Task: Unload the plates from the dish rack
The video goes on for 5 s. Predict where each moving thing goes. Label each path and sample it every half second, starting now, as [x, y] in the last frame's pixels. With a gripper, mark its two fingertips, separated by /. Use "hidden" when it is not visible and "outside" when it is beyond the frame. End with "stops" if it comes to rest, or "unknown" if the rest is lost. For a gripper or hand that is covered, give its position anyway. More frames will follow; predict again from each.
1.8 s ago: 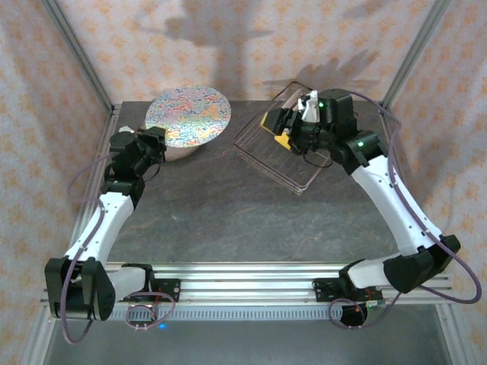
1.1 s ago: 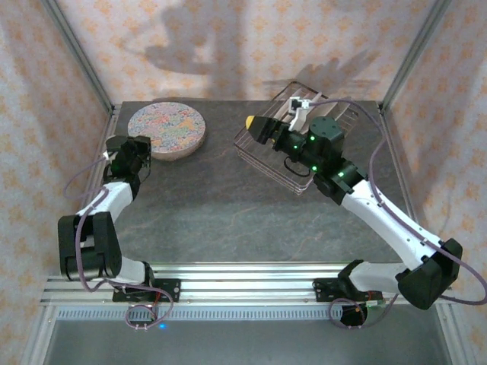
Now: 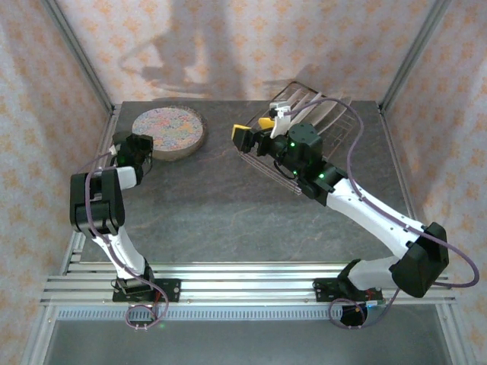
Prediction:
robot's left gripper: [149, 139]/[149, 138] [152, 139]/[152, 138] [153, 140]/[154, 139] [153, 139]/[153, 136] [152, 144]/[153, 134] [152, 147]/[155, 135] [151, 150]/[155, 136] [149, 152]/[154, 137] [148, 154]/[154, 137] [142, 151]/[151, 133] [179, 122]/[195, 106]
robot's right gripper: [235, 127]/[259, 121] [234, 127]/[258, 121] [234, 126]/[258, 121] [234, 126]/[257, 121] [232, 125]/[256, 120] [232, 125]/[256, 121] [233, 124]/[256, 121] [233, 124]/[256, 121] [234, 124]/[258, 122] [261, 101]/[286, 104] [339, 96]/[356, 109]

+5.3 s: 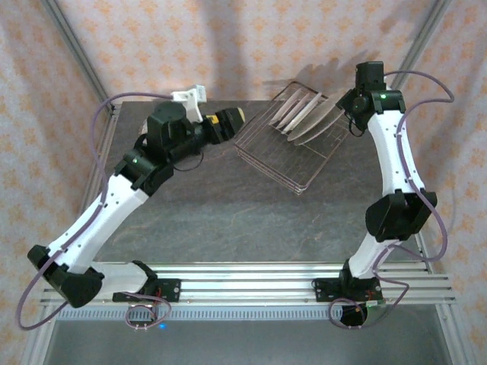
white speckled plate: [323, 122] [323, 122] [323, 122] [322, 122] [322, 122] [324, 122] [327, 122] [332, 122] [339, 125] [339, 137] [334, 148]
robot's left gripper: [221, 117]/[239, 112] [229, 123]/[251, 126] [228, 122]/[250, 126] [227, 122]/[250, 126] [227, 122]/[250, 125] [227, 122]/[250, 125] [227, 122]/[250, 125] [228, 122]/[250, 126] [235, 126]/[257, 127] [253, 147]/[272, 137] [266, 170]/[275, 151]
robot's right gripper: [345, 106]/[358, 118] [342, 106]/[351, 115] [339, 110]/[345, 116] [338, 112]/[342, 116] [342, 116]/[342, 117] [345, 115]/[345, 115] [350, 113]/[350, 113] [357, 114]/[358, 114] [369, 119]/[370, 119] [369, 139]/[370, 140] [364, 154]/[364, 154]

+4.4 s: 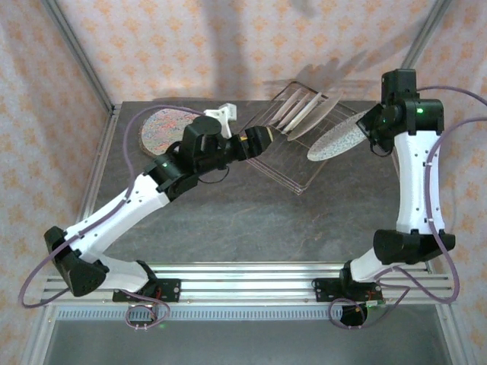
white speckled plate: [340, 135] [335, 146] [330, 156] [325, 155] [324, 153] [318, 159] [299, 158] [269, 148] [239, 139] [206, 134] [180, 131]
robot's left gripper: [248, 140]/[269, 133] [261, 163]/[271, 145] [285, 176]/[290, 158] [294, 169]/[295, 157] [295, 163]/[295, 160] [292, 165]/[292, 165] [277, 168]/[278, 167] [248, 161]/[248, 160] [214, 150]/[213, 149] [179, 142]/[179, 141] [163, 145]/[163, 145]
robot's right gripper: [370, 133]/[370, 134] [366, 151]/[366, 151] [360, 160]/[360, 160] [354, 160]/[354, 161] [351, 160]/[351, 160] [350, 158]/[352, 164] [348, 149]/[356, 171] [343, 135]/[353, 154] [311, 127]/[326, 135] [277, 133]/[297, 127] [251, 134]/[272, 123]

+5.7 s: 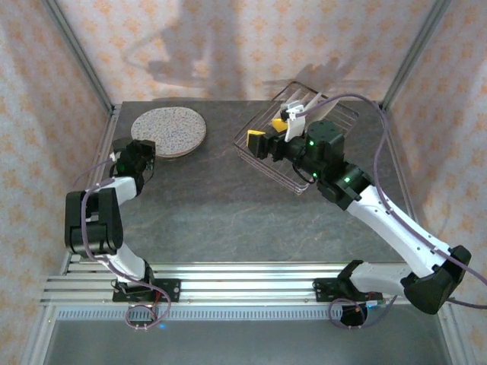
robot's left gripper: [152, 143]/[152, 143] [154, 146]/[154, 146] [156, 143]/[156, 142] [157, 143]/[157, 142] [156, 141]/[156, 140] [155, 146]/[157, 138] [155, 151]/[158, 140] [152, 155]/[156, 142] [151, 153]/[155, 140] [150, 155]/[156, 139] [143, 161]/[152, 141]
robot's right gripper: [250, 132]/[272, 123] [247, 131]/[269, 122] [247, 130]/[269, 122] [246, 129]/[269, 120] [246, 128]/[269, 120] [246, 128]/[269, 120] [246, 128]/[269, 120] [246, 129]/[269, 121] [246, 128]/[269, 121] [247, 127]/[270, 120] [252, 123]/[276, 117]

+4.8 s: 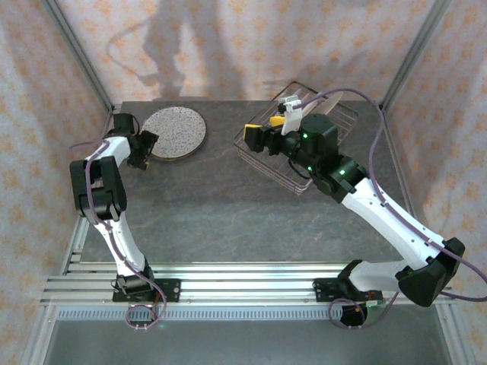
white plaid plate: [314, 116] [314, 116] [314, 116] [314, 116] [314, 116] [314, 116] [314, 116] [314, 116] [315, 116] [319, 115] [326, 112]
robot's left gripper: [147, 161]/[155, 142] [149, 144]/[159, 123] [196, 129]/[214, 114] [229, 133]/[255, 134] [235, 134]/[262, 140] [234, 133]/[262, 140] [234, 130]/[262, 136] [230, 126]/[260, 131] [230, 126]/[260, 131] [231, 126]/[260, 131] [242, 132]/[268, 131]
robot's right gripper: [247, 127]/[270, 120] [295, 94]/[320, 99] [336, 92]/[356, 106] [329, 98]/[344, 110] [328, 105]/[337, 112] [326, 104]/[332, 109] [325, 107]/[330, 111] [329, 108]/[330, 109] [331, 107]/[332, 107] [338, 102]/[339, 103] [350, 101]/[351, 102]

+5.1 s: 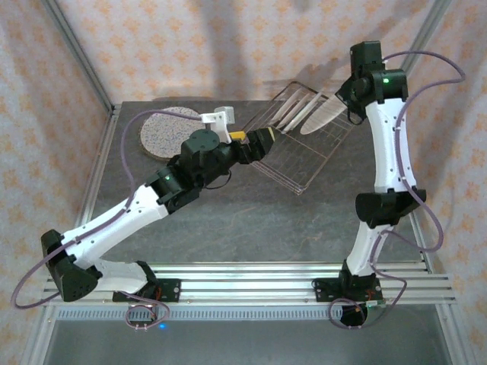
white plaid plate: [326, 112] [330, 119] [330, 128] [329, 130] [325, 131] [321, 127] [308, 109] [272, 97] [234, 100] [202, 109] [170, 119]
robot's left gripper: [244, 133]/[269, 129] [266, 144]/[276, 123] [297, 151]/[299, 131] [304, 145]/[304, 138] [304, 140]/[304, 139] [303, 140]/[303, 139] [283, 121]/[283, 121] [244, 104]/[244, 103] [203, 117]/[203, 116] [168, 132]/[168, 132] [152, 137]/[152, 136]
robot's right gripper: [352, 101]/[353, 102] [359, 115]/[360, 116] [357, 131]/[357, 132] [354, 134]/[355, 135] [354, 133]/[354, 134] [350, 117]/[362, 138] [336, 101]/[351, 119] [302, 99]/[320, 108] [272, 112]/[293, 109] [267, 109]/[289, 104] [262, 110]/[284, 105]

